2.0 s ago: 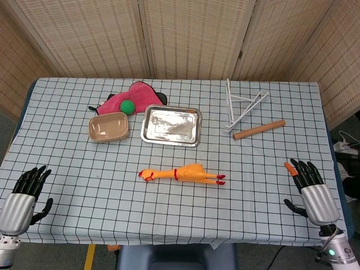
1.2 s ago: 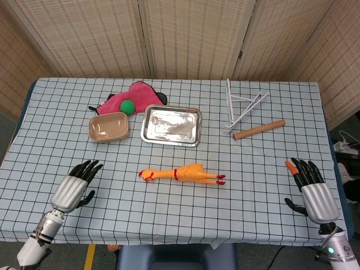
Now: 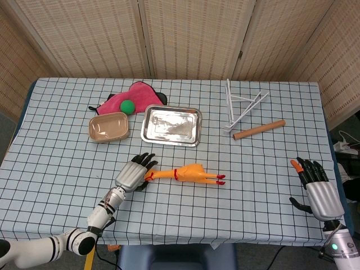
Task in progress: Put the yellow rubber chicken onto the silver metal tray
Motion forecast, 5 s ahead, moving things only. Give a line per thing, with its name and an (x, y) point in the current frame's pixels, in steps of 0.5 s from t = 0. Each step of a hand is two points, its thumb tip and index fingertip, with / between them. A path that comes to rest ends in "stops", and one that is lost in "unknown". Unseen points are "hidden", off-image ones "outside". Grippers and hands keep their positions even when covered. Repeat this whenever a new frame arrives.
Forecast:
yellow rubber chicken: (184, 174) (184, 174) (184, 174) (188, 176) (192, 177) (193, 176) (192, 173) (190, 172) (187, 171) stops
left hand: (147, 182)/(157, 162) (153, 181)/(162, 161) (157, 178)/(161, 164) (160, 179)/(164, 169) (164, 181)/(166, 172) (163, 182)/(166, 173) (161, 181)/(164, 171) (159, 180)/(162, 171) (157, 180)/(160, 170) stops
right hand: (290, 198)/(291, 160) (290, 198)/(292, 160) (292, 197)/(294, 159) (292, 198)/(293, 160) (289, 199)/(290, 162) (286, 201)/(287, 163) (265, 196)/(261, 159) (225, 188)/(216, 155) (198, 180)/(192, 159) (193, 176)/(188, 157) (193, 178)/(189, 160)

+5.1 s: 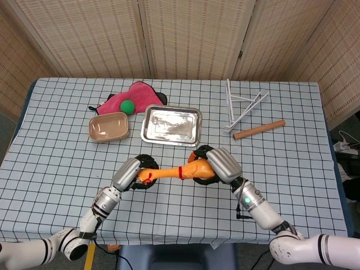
yellow rubber chicken: (187, 171) (186, 168) (187, 169) (187, 170) (186, 170) (179, 157) (174, 133) (173, 125) (173, 124) (171, 129) (170, 133)
left hand: (156, 179)/(158, 169) (154, 178)/(156, 167) (154, 178)/(156, 168) (154, 178)/(157, 168) (153, 178)/(156, 167) (147, 168)/(149, 156) (144, 145)/(146, 134) (145, 137)/(148, 119) (147, 136)/(151, 112) (148, 147)/(155, 121) (121, 165)/(126, 136)
right hand: (193, 179)/(189, 160) (200, 179)/(190, 144) (199, 179)/(190, 148) (197, 178)/(190, 159) (200, 181)/(193, 156) (214, 182)/(206, 137) (241, 182)/(236, 137) (247, 182)/(243, 138) (250, 181)/(246, 137) (253, 184)/(250, 139) (264, 190)/(263, 146)

